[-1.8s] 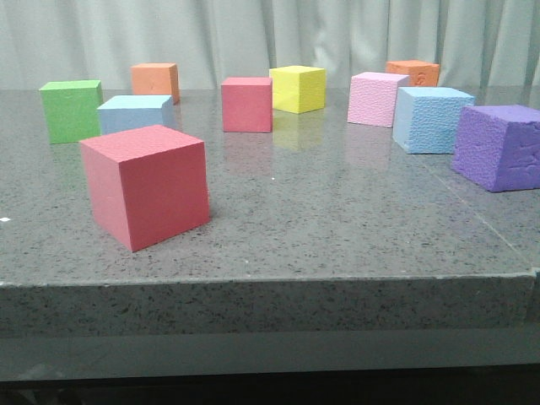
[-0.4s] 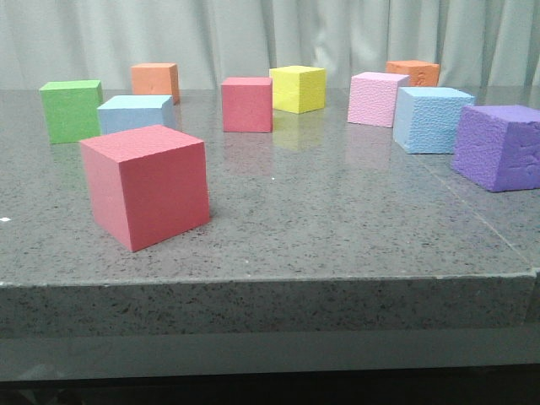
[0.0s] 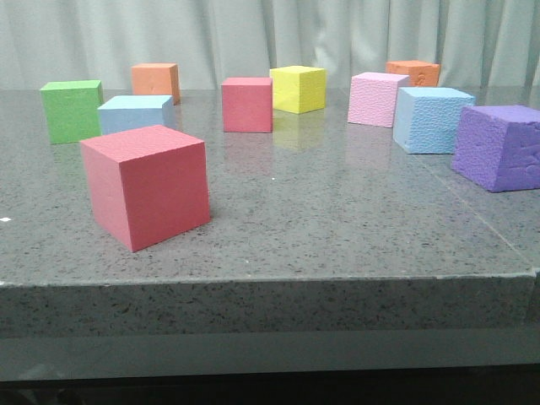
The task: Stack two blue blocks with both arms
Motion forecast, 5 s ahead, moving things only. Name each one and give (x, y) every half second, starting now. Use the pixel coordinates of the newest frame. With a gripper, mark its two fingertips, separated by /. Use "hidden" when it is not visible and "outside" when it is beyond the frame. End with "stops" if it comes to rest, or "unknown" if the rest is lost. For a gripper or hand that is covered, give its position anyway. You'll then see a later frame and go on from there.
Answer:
robot's right gripper: outside outside outside outside outside outside outside outside outside (397, 45)/(457, 59) (398, 74)/(452, 84)

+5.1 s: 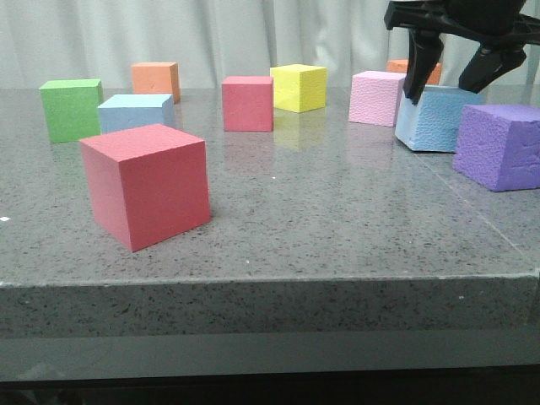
textured light blue block: (437, 118) (429, 88) (342, 111) (289, 128) (289, 133) stops
robot's right gripper: (403, 75)/(446, 83) (395, 44)/(438, 53) (255, 46)/(303, 57) (250, 86)/(296, 93) (236, 49)/(302, 64) (266, 10)/(284, 15) outside outside outside outside outside

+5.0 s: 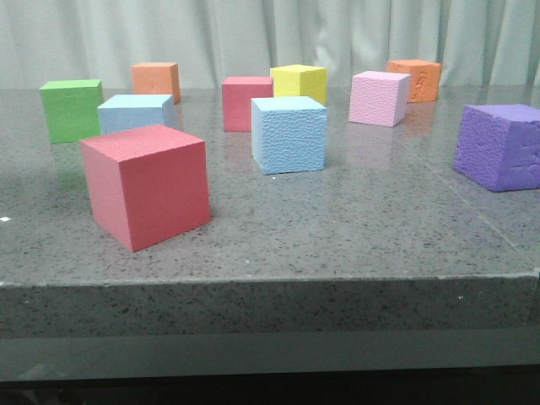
smooth light blue block: (138, 130) (138, 130) (138, 130) (139, 121) (141, 98) (204, 44) (266, 56) (282, 70) stops
robot's left gripper: outside outside (113, 50)/(176, 47) (124, 80)/(185, 77) (133, 56)/(176, 53) outside outside (273, 11)/(318, 4) (263, 15)/(322, 8) outside outside

